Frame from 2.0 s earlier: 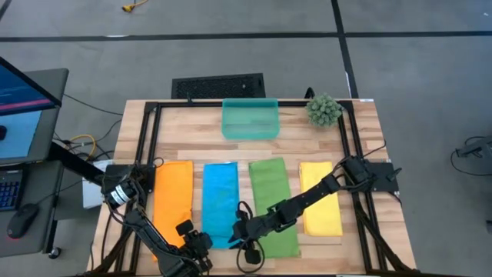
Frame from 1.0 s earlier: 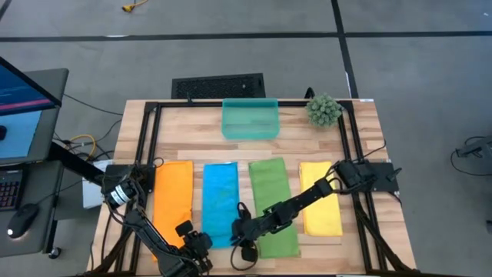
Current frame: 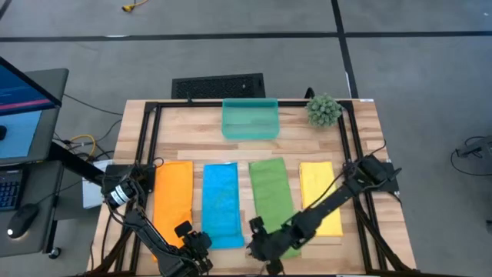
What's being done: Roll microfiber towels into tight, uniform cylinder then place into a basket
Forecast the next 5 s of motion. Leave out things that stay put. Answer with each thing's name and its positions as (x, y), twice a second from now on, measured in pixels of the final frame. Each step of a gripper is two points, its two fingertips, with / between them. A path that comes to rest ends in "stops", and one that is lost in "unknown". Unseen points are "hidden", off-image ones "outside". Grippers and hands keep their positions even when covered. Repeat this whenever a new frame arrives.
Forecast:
robot's left gripper: (202, 236)/(206, 242) (203, 236)/(206, 242) (205, 235)/(208, 241) (205, 235)/(209, 241) (205, 235)/(209, 241) (205, 236)/(208, 241) (204, 236)/(208, 241) (205, 236)/(208, 241) (204, 236)/(207, 242) (203, 235)/(207, 245) (207, 249)/(209, 261)
robot's right gripper: (250, 252)/(247, 245) (248, 249)/(246, 242) (243, 252)/(239, 239) (241, 252)/(237, 242) (240, 248)/(238, 239) (240, 247)/(238, 239) (242, 248)/(238, 236) (241, 248)/(237, 236) (239, 246)/(237, 234) stops

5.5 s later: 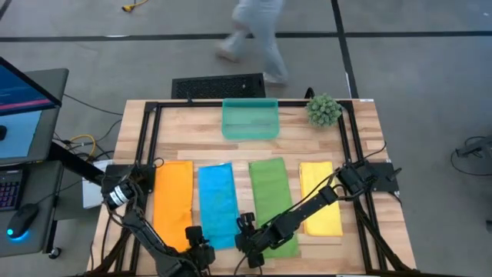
robot's left gripper: (209, 241)/(211, 252) (209, 242)/(210, 248) (207, 246)/(207, 247) (204, 248)/(204, 248) (202, 245)/(202, 246) (200, 238)/(200, 238) (201, 234)/(201, 234) (203, 230)/(203, 233) (203, 227)/(204, 231) stops
robot's right gripper: (239, 243)/(238, 236) (238, 243)/(237, 237) (239, 247)/(239, 246) (237, 247)/(237, 246) (236, 246)/(236, 246) (234, 243)/(234, 242) (234, 233)/(234, 232) (236, 232)/(236, 228) (235, 232)/(236, 225) (239, 232)/(239, 226) (243, 237)/(242, 231)

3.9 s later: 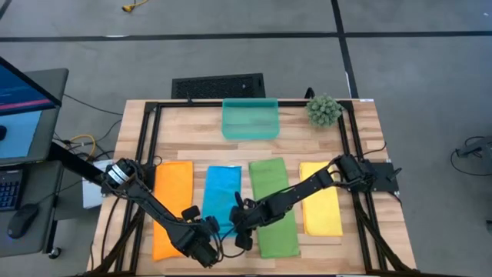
robot's left gripper: (203, 228)/(204, 232) (202, 225)/(204, 230) (202, 225)/(204, 229) (202, 225)/(203, 230) (203, 225)/(204, 229) (203, 225)/(204, 229) (202, 223)/(204, 232) (206, 229)/(206, 242) (211, 229)/(210, 241) (210, 225)/(209, 233) (210, 231)/(210, 231)
robot's right gripper: (235, 232)/(236, 225) (239, 233)/(239, 227) (242, 234)/(241, 227) (240, 249)/(237, 243) (238, 251)/(234, 241) (233, 238)/(231, 229) (233, 236)/(231, 227) (233, 236)/(231, 227) (233, 235)/(232, 227) (234, 237)/(232, 229) (235, 239)/(234, 237)

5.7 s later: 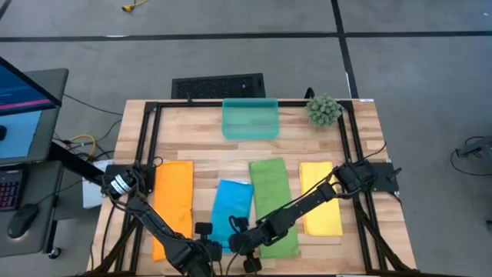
blue microfiber towel: (231, 216) (231, 215) (231, 212) (231, 211) (231, 209) stops
robot's left gripper: (209, 249)/(209, 249) (208, 245)/(208, 245) (209, 238)/(209, 238) (209, 234)/(209, 234) (209, 228)/(209, 228) (211, 227)/(211, 228) (211, 223)/(212, 229) (211, 222)/(211, 229) stops
robot's right gripper: (234, 253)/(234, 251) (234, 251)/(234, 250) (236, 249)/(236, 249) (236, 244)/(236, 243) (238, 235)/(238, 234) (238, 237)/(238, 232) (239, 237)/(239, 228) (246, 238)/(245, 230) (241, 245)/(238, 237) (239, 236)/(237, 225) (240, 233)/(239, 223)

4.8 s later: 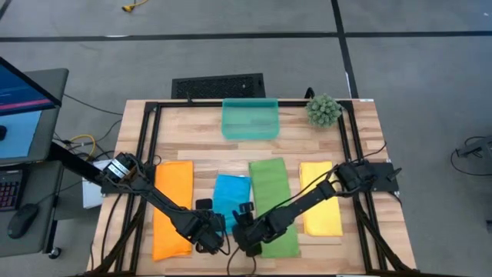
blue microfiber towel: (231, 205) (231, 205) (231, 205) (230, 205) (230, 207) (232, 210) (233, 214) (234, 222) (235, 220) (237, 213) (238, 206)
robot's left gripper: (211, 221)/(211, 230) (210, 218)/(209, 230) (210, 221)/(209, 234) (214, 230)/(212, 243) (212, 224)/(211, 236) (212, 223)/(211, 234) (211, 233)/(210, 234) (210, 247)/(210, 247) (212, 240)/(212, 241) (212, 233)/(212, 233) (215, 222)/(215, 222)
robot's right gripper: (239, 233)/(238, 223) (240, 233)/(239, 224) (240, 229)/(240, 227) (239, 229)/(239, 228) (239, 230)/(239, 228) (239, 230)/(239, 229) (240, 245)/(240, 244) (241, 254)/(241, 252) (242, 249)/(241, 247) (243, 240)/(242, 240) (244, 228)/(245, 227)

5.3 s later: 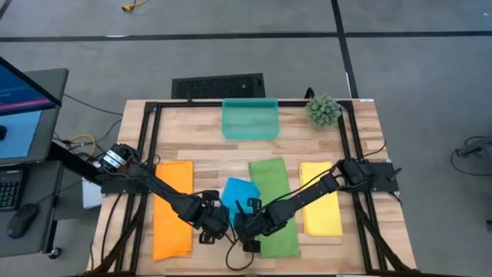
blue microfiber towel: (239, 203) (241, 198) (239, 206) (236, 218) (238, 206) stops
robot's left gripper: (215, 217)/(215, 218) (217, 210)/(217, 210) (215, 219)/(215, 220) (212, 236)/(212, 236) (215, 219)/(215, 220) (216, 216)/(216, 218) (215, 217)/(216, 221) (214, 208)/(215, 216) (210, 218)/(210, 227) (218, 212)/(218, 220) (218, 212)/(217, 220)
robot's right gripper: (245, 228)/(245, 227) (247, 218)/(247, 218) (246, 230)/(246, 230) (242, 242)/(242, 241) (245, 227)/(245, 226) (246, 222)/(246, 221) stops

